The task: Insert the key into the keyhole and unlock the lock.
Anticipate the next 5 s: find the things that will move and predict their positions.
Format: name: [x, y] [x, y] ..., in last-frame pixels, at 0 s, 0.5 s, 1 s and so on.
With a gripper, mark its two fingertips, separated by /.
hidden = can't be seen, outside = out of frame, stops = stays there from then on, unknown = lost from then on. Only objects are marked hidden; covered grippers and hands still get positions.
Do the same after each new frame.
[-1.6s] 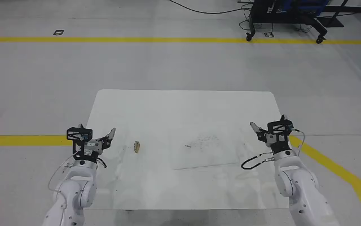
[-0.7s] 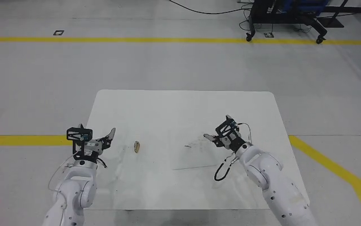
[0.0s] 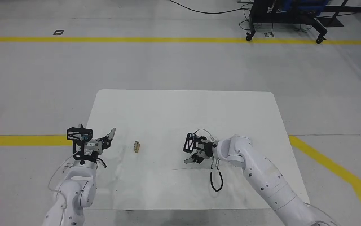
small silver key: hidden hidden hidden hidden hidden [192, 141] [193, 140] [193, 139] [191, 132] [193, 122] [177, 129]
thin white sheet: [204, 145] [204, 145] [205, 145] [206, 146] [207, 147] [208, 148] [209, 151] stops
robot's left gripper: [81, 125]/[118, 129] [81, 125]/[118, 129] [81, 125]/[118, 129] [81, 125]/[118, 129] [125, 112]/[157, 131] [159, 118]/[181, 143] [160, 117]/[181, 141] [142, 107]/[171, 128] [146, 107]/[161, 127] [159, 115]/[165, 128] [171, 120]/[171, 136]
robot's right gripper: [185, 163]/[193, 135] [185, 152]/[188, 140] [186, 143]/[186, 143] [188, 141]/[188, 141] [188, 142]/[188, 142] [193, 140]/[193, 139] [193, 138]/[193, 138] [194, 138]/[194, 138] [192, 126]/[192, 126] [196, 118]/[196, 118] [180, 124]/[180, 124]

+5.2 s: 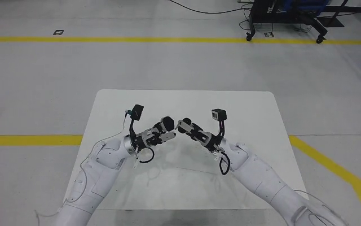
small silver key: [177, 127] [177, 126] [177, 125] [178, 125] [179, 125] [178, 124] [177, 122] [183, 131] [188, 138] [189, 142] [190, 147]
robot's left gripper: [173, 121]/[173, 136] [177, 124]/[178, 130] [177, 124]/[178, 126] [177, 123]/[178, 126] [178, 124]/[178, 126] [179, 126]/[179, 126] [173, 121]/[173, 121] [176, 123]/[176, 123] [189, 146]/[189, 146] [190, 150]/[190, 151] [191, 151]/[191, 152]
robot's right gripper: [179, 122]/[179, 122] [178, 122]/[178, 121] [178, 122]/[178, 122] [179, 123]/[179, 123] [179, 123]/[179, 123] [179, 122]/[179, 122] [182, 128]/[181, 118] [182, 132]/[182, 119] [200, 161]/[203, 133] [194, 159]/[195, 142] [192, 151]/[192, 150]

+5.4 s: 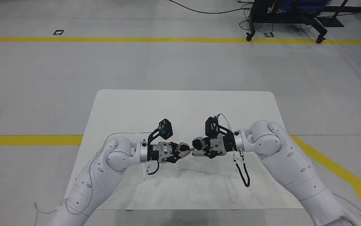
small silver key: [191, 150] [191, 150] [197, 145] [206, 137] [211, 133] stops
brass padlock: hidden hidden hidden hidden [137, 147] hidden hidden hidden hidden hidden [149, 132]
robot's left gripper: [191, 152]/[191, 152] [191, 153]/[191, 153] [187, 141]/[191, 157] [179, 117]/[188, 147] [122, 129]/[147, 149] [126, 140]/[152, 155] [132, 143]/[147, 151] [135, 145]/[142, 148] [138, 144]/[139, 144] [138, 143]/[138, 143] [149, 124]/[149, 124]
robot's right gripper: [192, 156]/[193, 144] [191, 152]/[191, 151] [197, 144]/[197, 143] [213, 133]/[213, 133] stops

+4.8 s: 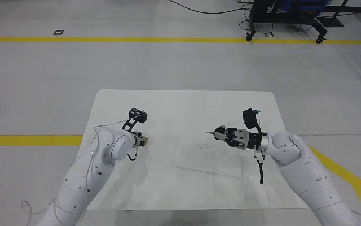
small silver key: [211, 133] [211, 133] [202, 132] [194, 129] [190, 124] [182, 125] [180, 124] [176, 121] stops
brass padlock: [143, 140] [157, 119] [163, 119] [166, 116] [163, 108] [168, 109] [168, 109] stops
robot's left gripper: [142, 139]/[142, 139] [157, 114]/[157, 114] [173, 114]/[173, 114] [171, 109]/[171, 109] [166, 102]/[166, 101] [169, 103]/[169, 103] stops
robot's right gripper: [213, 133]/[213, 133] [213, 133]/[213, 133] [199, 130]/[199, 129] [195, 128]/[195, 128] [195, 123]/[195, 123] [184, 126]/[184, 126] [180, 125]/[180, 125] [178, 119]/[178, 119] [179, 116]/[179, 116] [176, 119]/[176, 119] [176, 119]/[176, 119]

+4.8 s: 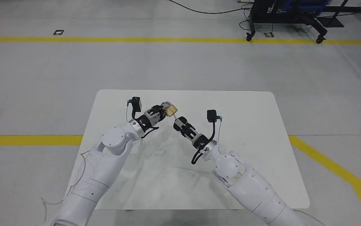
brass padlock: [170, 109] [172, 111] [173, 112] [174, 113] [172, 113] [172, 114] [173, 114] [175, 114] stops
robot's left gripper: [171, 104]/[171, 103] [172, 104]/[172, 104] [175, 107]/[175, 106] [175, 107]/[175, 107] [173, 108]/[173, 108] [175, 111]/[175, 110] [177, 112]/[177, 112] [176, 106]/[176, 106] [180, 110]/[180, 110] stops
robot's right gripper: [175, 119]/[176, 119] [176, 119]/[176, 119] [177, 119]/[177, 119] [176, 118]/[178, 120] [175, 117]/[184, 124] [183, 119]/[178, 122] [175, 114]/[175, 114] [177, 118]/[175, 121] [178, 118]/[175, 124] [177, 122]/[176, 123] [180, 119]/[180, 119]

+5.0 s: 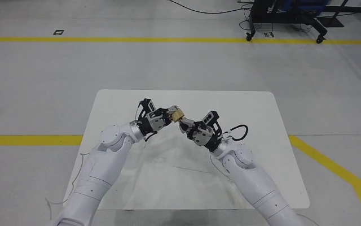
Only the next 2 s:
small silver key: [180, 119] [180, 119] [175, 122] [193, 148] [199, 152]
brass padlock: [177, 114] [176, 113] [173, 114] [191, 140] [196, 146]
robot's left gripper: [180, 109]/[180, 108] [180, 107]/[180, 107] [175, 102]/[175, 102] [196, 133]/[196, 133] [190, 138]/[202, 139]
robot's right gripper: [180, 119]/[180, 119] [185, 116]/[185, 116] [208, 105]/[187, 122] [254, 107]/[222, 117] [254, 107]/[222, 117]

